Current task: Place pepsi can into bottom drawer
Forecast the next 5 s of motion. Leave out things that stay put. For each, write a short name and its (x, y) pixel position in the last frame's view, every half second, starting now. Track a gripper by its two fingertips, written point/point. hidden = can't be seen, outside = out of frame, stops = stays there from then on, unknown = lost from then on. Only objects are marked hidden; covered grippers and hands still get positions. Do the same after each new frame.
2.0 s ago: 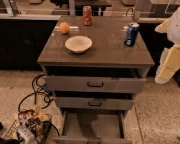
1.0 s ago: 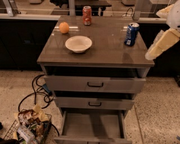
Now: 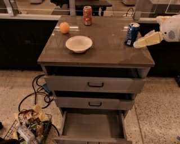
blue pepsi can: (132, 34) (132, 34) (132, 34) (132, 34) (132, 34) (132, 34) (132, 34) (130, 34) (127, 35) (125, 35) (124, 35)
white robot gripper with beige fingers: (135, 45)/(157, 19) (134, 44)/(156, 19) (131, 41)/(151, 18) (130, 38)/(148, 16) (132, 35)/(151, 17) (131, 35)/(150, 20) (127, 37)/(143, 24) (122, 39)/(135, 28) (121, 38)/(129, 30) (119, 37)/(124, 32) (118, 37)/(123, 32)

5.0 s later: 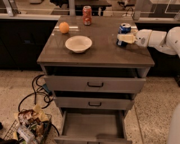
blue pepsi can: (124, 35) (126, 34) (131, 32) (142, 44) (152, 56) (159, 69) (156, 82) (153, 83) (145, 92) (131, 106) (122, 115)
white robot gripper with beige fingers: (118, 37)/(123, 32) (120, 36)/(125, 31) (126, 35)/(131, 29) (136, 48)/(141, 40) (146, 61)/(151, 52) (152, 73)/(158, 64) (150, 86)/(156, 77) (147, 88)/(153, 79) (140, 97)/(145, 87) (127, 111)/(131, 101) (118, 121)/(121, 110)

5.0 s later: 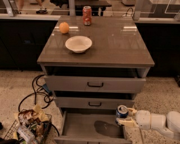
blue pepsi can: (122, 115) (116, 113) (110, 112) (104, 113) (100, 119) (97, 119) (89, 120) (83, 123) (79, 124) (76, 126) (74, 125)
white robot gripper with beige fingers: (118, 121)/(121, 110) (112, 119)/(114, 109) (106, 118)/(108, 107) (101, 119)/(102, 108) (97, 125)/(98, 114) (94, 125)/(95, 115) (86, 125)/(87, 116) (80, 128)/(81, 118) (76, 129)/(77, 120) (73, 130)/(74, 122) (71, 130)/(72, 121)

